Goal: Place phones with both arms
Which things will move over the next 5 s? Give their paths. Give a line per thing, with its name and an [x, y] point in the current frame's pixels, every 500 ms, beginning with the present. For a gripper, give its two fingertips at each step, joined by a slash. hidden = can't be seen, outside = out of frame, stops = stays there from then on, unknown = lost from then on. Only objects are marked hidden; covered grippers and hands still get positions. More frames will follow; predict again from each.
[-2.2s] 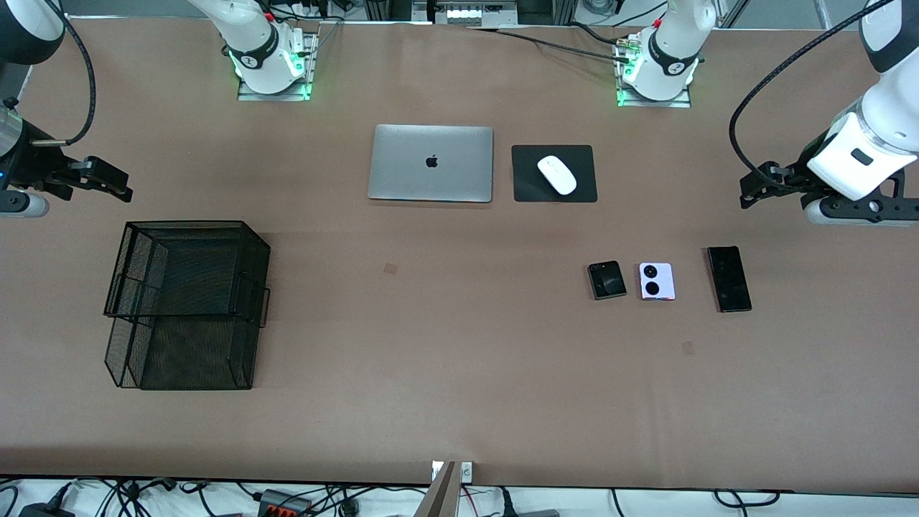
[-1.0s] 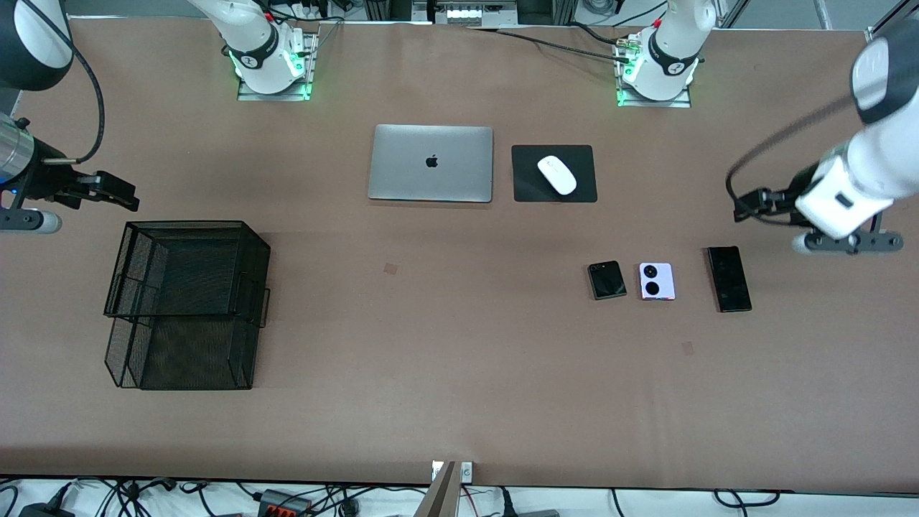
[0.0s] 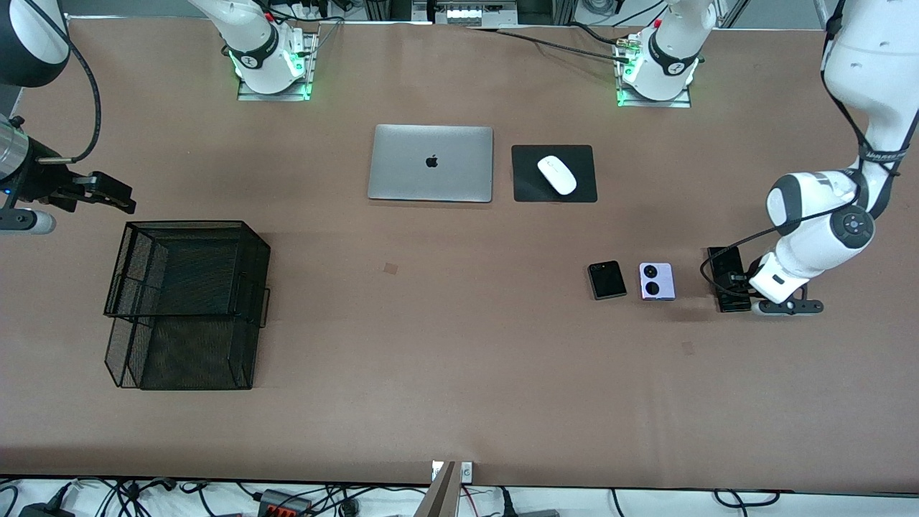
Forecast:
long black smartphone: [729, 279] [729, 279] [728, 281] [704, 288] [609, 278] [511, 268] [460, 263] [451, 263] stops
robot's left gripper: [719, 292]/[757, 292] [715, 293]/[745, 293] [715, 296]/[745, 296] [689, 302]/[723, 309] [552, 287]/[585, 294] [465, 271]/[496, 274] [443, 277]/[472, 279] [436, 273]/[465, 276] [435, 282]/[472, 285] [510, 292]/[551, 291] [619, 302]/[667, 302]
robot's right gripper: [76, 208]/[130, 209] [73, 208]/[127, 210] [79, 210]/[133, 212] [85, 219]/[138, 220] [83, 220]/[136, 221] [93, 222]/[146, 222] [97, 225]/[149, 225] [108, 233]/[158, 233] [107, 233]/[158, 233] [164, 242]/[212, 236] [287, 280]/[331, 266]

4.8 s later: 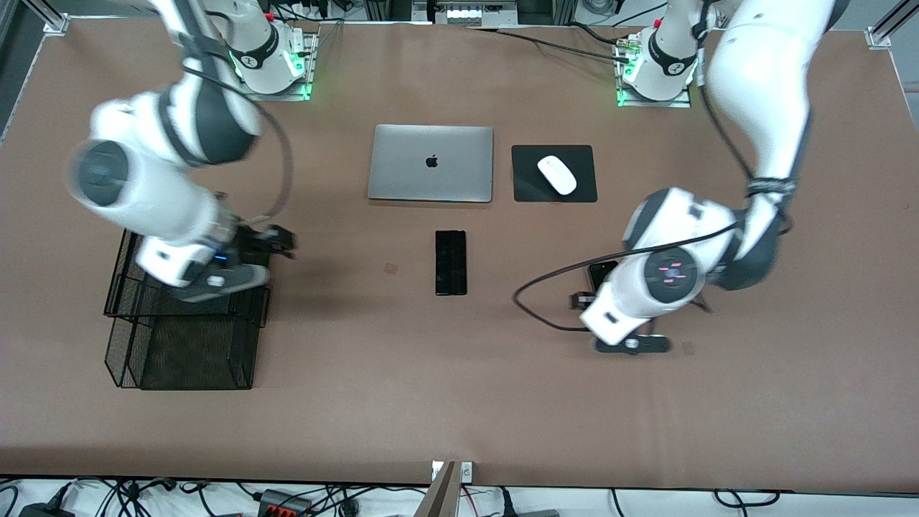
long black smartphone: [451, 263] [451, 263] [451, 263] [451, 263] [451, 263] [451, 263] [451, 263] [451, 263] [449, 264] [410, 284] [316, 276]
lilac folded flip phone: hidden [656, 280] [656, 280] [656, 280] [656, 280] [656, 280] [656, 280] [656, 280] [656, 280] [654, 280] [611, 273]
robot's left gripper: [585, 305]/[630, 304] [675, 276]/[729, 277] [696, 239]/[752, 240] [689, 238]/[743, 240] [652, 271]/[698, 271] [642, 287]/[683, 285] [651, 290]/[690, 287] [642, 288]/[679, 285] [639, 286]/[675, 284] [640, 286]/[670, 284] [652, 288]/[687, 286]
robot's right gripper: [246, 268]/[292, 256] [356, 287]/[398, 277] [411, 288]/[450, 279] [433, 278]/[470, 271] [435, 278]/[472, 270] [435, 277]/[471, 270] [430, 272]/[466, 267] [429, 272]/[465, 267] [432, 272]/[462, 268] [394, 293]/[427, 293] [282, 300]/[319, 302]

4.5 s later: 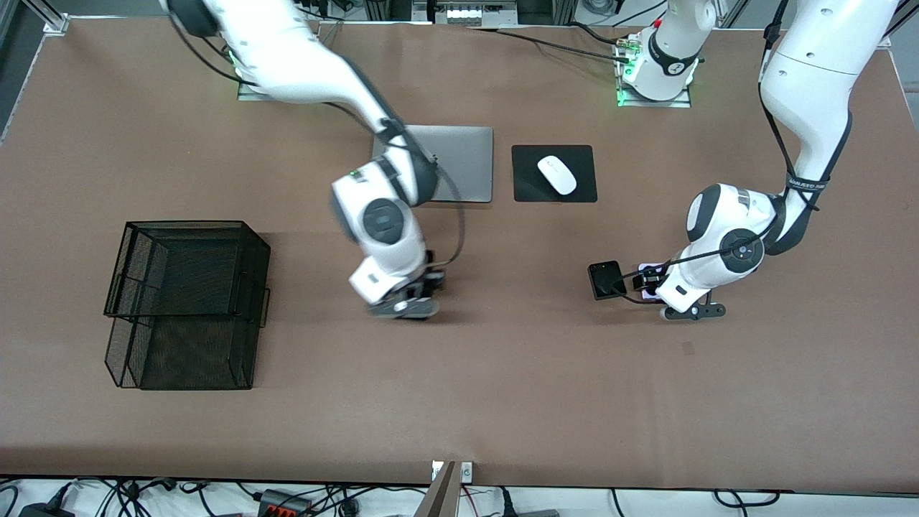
long black smartphone: [415, 284] [321, 276] [227, 268] [199, 256] [205, 261] [209, 264] hidden hidden [210, 264] stops
lilac folded flip phone: [656, 280] [614, 273] [571, 266] [500, 271] [469, 271] [457, 270] [455, 270] [454, 270] [454, 270] hidden hidden
robot's left gripper: [640, 286]/[670, 284] [652, 289]/[686, 286] [593, 272]/[630, 272] [483, 274]/[516, 273] [452, 275]/[482, 274] [440, 274]/[470, 274] [436, 272]/[472, 272] [535, 279]/[578, 274] [618, 282]/[664, 278] [618, 283]/[659, 278] [595, 282]/[632, 278]
robot's right gripper: [399, 291]/[432, 290] [287, 301]/[324, 304] [182, 285]/[219, 283] [187, 264]/[222, 262] [190, 271]/[224, 269] [174, 280]/[217, 277] [220, 297]/[265, 288] [265, 304]/[308, 292] [380, 297]/[420, 286] [423, 291]/[460, 281] [434, 285]/[470, 274]

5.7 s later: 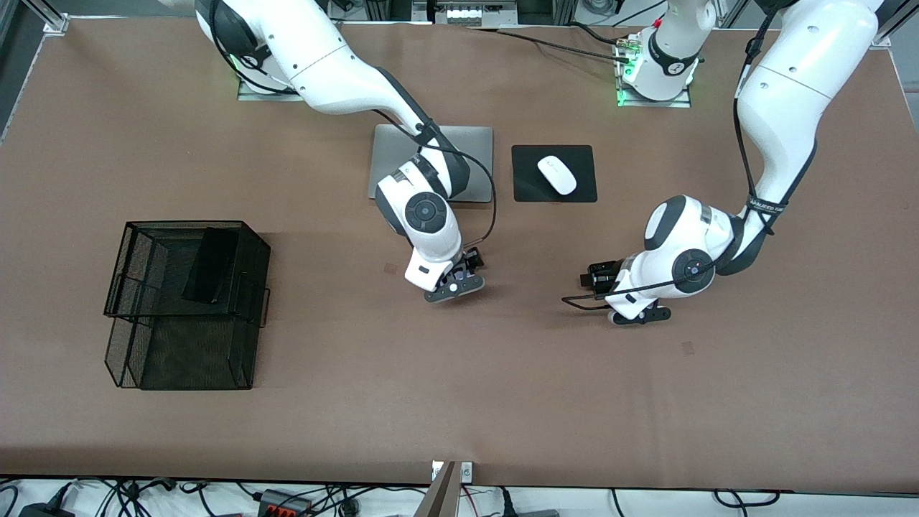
lilac folded flip phone: hidden hidden [339, 304] [280, 292] [194, 273] [157, 266] [151, 269] [152, 270] hidden hidden [152, 270]
black folded flip phone: [606, 280] [605, 280] [609, 282] [556, 267] [473, 248] [440, 248] stops
robot's left gripper: [586, 280]/[621, 276] [587, 280]/[616, 277] [590, 283]/[619, 280] [562, 275]/[595, 275] [452, 242]/[483, 243] [428, 248]/[458, 249] [421, 249]/[450, 250] [417, 252]/[453, 254] [491, 257]/[531, 254] [591, 276]/[638, 274] [672, 254]/[726, 255]
robot's right gripper: [435, 283]/[470, 272] [438, 282]/[468, 272] [395, 297]/[430, 290] [250, 298]/[289, 300] [168, 276]/[205, 278] [143, 268]/[178, 271] [133, 273]/[168, 276] [143, 286]/[188, 288] [214, 297]/[261, 293] [318, 296]/[360, 284] [395, 288]/[434, 278]

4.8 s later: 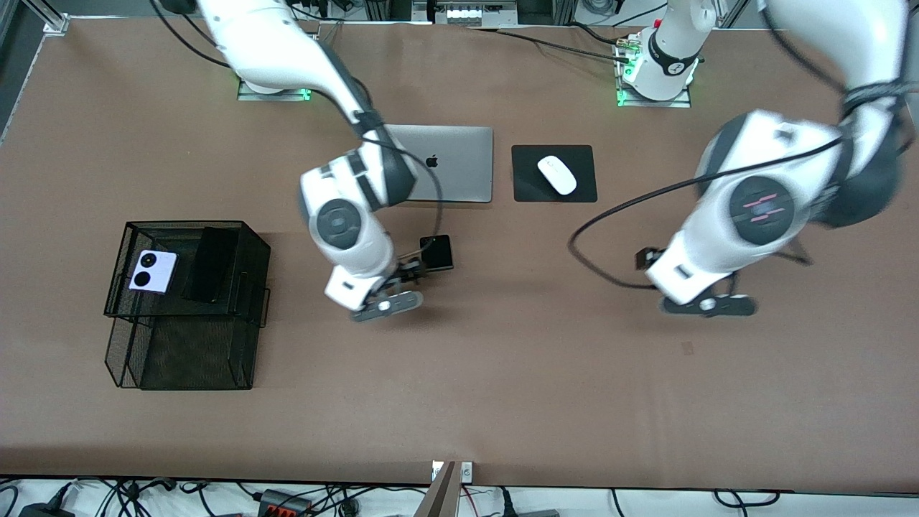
black folded flip phone: [437, 253] hidden hidden hidden hidden hidden hidden [202, 332] [186, 340] [178, 346] [178, 346]
robot's left gripper: [649, 268]/[701, 268] [729, 231]/[785, 237] [780, 212]/[840, 217] [766, 190]/[825, 196] stops
robot's right gripper: [372, 293]/[412, 282] [416, 280]/[453, 270] [418, 271]/[453, 260] [417, 264]/[451, 253] [418, 259]/[452, 249] [409, 272]/[441, 265] [275, 314]/[313, 315] [179, 331]/[217, 333] [155, 345]/[192, 345] [154, 345]/[196, 346] [126, 345]/[173, 345]

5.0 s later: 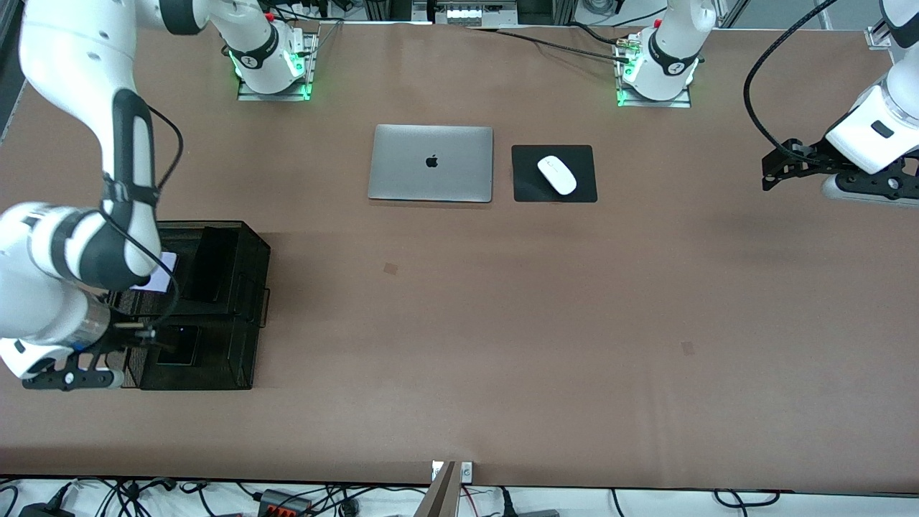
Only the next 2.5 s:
robot's right gripper: [126, 347]/[174, 347] [117, 300]/[165, 303] [87, 283]/[135, 290] [52, 241]/[105, 246] [67, 216]/[119, 220] [79, 205]/[130, 209]

